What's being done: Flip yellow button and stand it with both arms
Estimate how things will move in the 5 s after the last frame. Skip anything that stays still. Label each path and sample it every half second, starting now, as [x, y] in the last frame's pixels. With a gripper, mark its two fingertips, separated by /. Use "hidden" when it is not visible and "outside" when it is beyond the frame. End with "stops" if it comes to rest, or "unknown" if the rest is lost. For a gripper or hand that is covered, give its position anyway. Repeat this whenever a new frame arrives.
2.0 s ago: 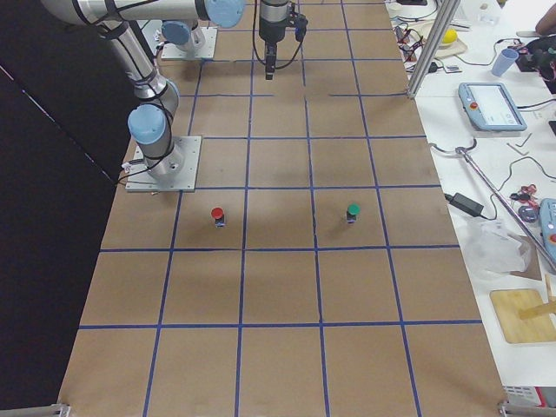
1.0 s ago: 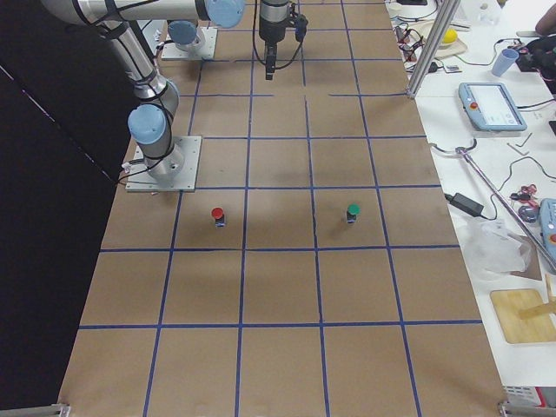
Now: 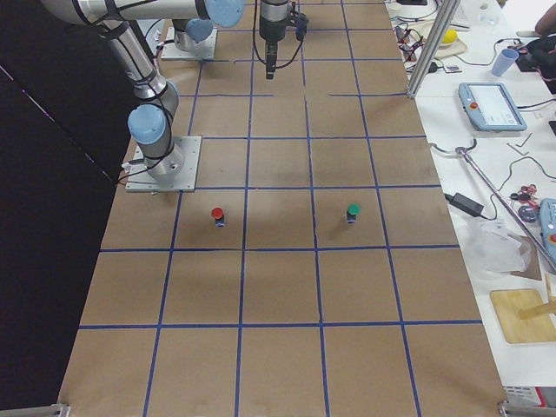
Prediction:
robot's left gripper: outside outside [297, 3]/[284, 8] [295, 5]/[283, 10] [294, 6]/[285, 10] [292, 6]/[287, 8] [291, 10]/[286, 12] [289, 17]/[286, 15] [294, 12]/[293, 4] [299, 5]/outside [299, 4]/outside
robot's right gripper: [270, 61]/[269, 79] [270, 61]/[269, 79] [270, 60]/[270, 78] [269, 60]/[268, 78] [275, 52]/[268, 71] [288, 36]/[274, 55] [296, 22]/[278, 41] [307, 12]/[286, 29] [303, 15]/[281, 30] [299, 9]/[278, 23] outside/[280, 15]

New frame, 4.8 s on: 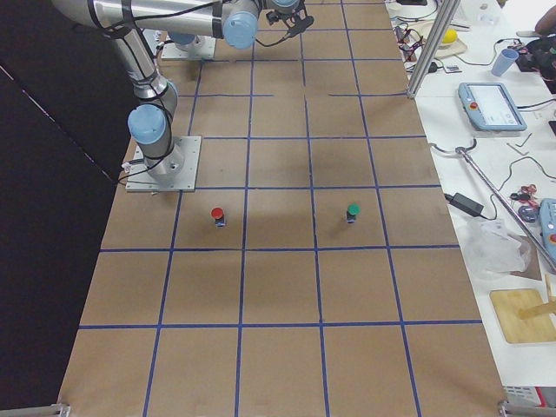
yellow push button: hidden hidden hidden hidden hidden hidden hidden [294, 66] [289, 89] [284, 122] [283, 154]
robot's left gripper: [299, 4]/outside [299, 4]/outside [298, 4]/outside [298, 4]/outside [298, 4]/outside [297, 7]/outside [295, 14]/outside [298, 27]/[298, 18] [310, 9]/[307, 13] outside outside
robot's right gripper: [300, 4]/[278, 19] outside/[285, 13] outside/[291, 15] [311, 0]/[292, 14] [306, 3]/[296, 10] [307, 4]/[297, 11] [310, 17]/[301, 24] [309, 46]/[302, 56] [299, 82]/[297, 92] [291, 110]/[294, 120] [287, 143]/[294, 151]

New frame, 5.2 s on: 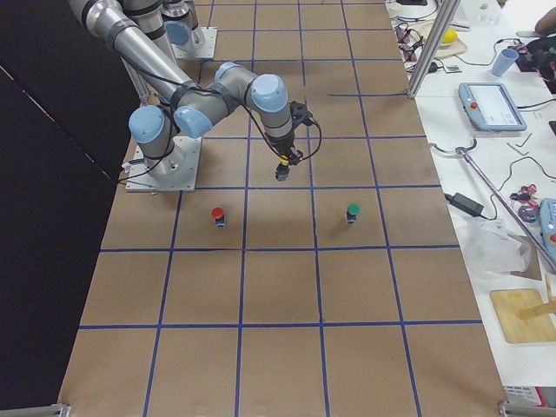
yellow push button: [282, 169] [281, 187] [280, 202] [279, 207] [279, 213] hidden hidden hidden [281, 211] stops
robot's right gripper: [283, 156]/[292, 163] [277, 173]/[287, 179] [278, 189]/[288, 195] [276, 194]/[286, 200] [274, 202]/[285, 208] [277, 201]/[287, 206] [278, 199]/[291, 206] [272, 193]/[294, 208] [275, 169]/[291, 189] [281, 137]/[295, 158] [288, 114]/[300, 135]

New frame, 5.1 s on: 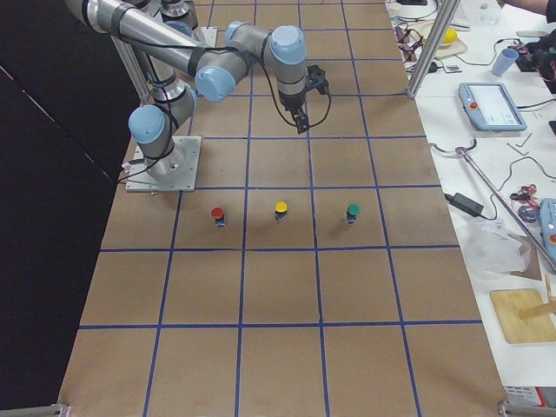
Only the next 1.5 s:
robot's right gripper: [290, 109]/[301, 130] [294, 88]/[301, 110] [292, 73]/[291, 93] [280, 62]/[274, 78]

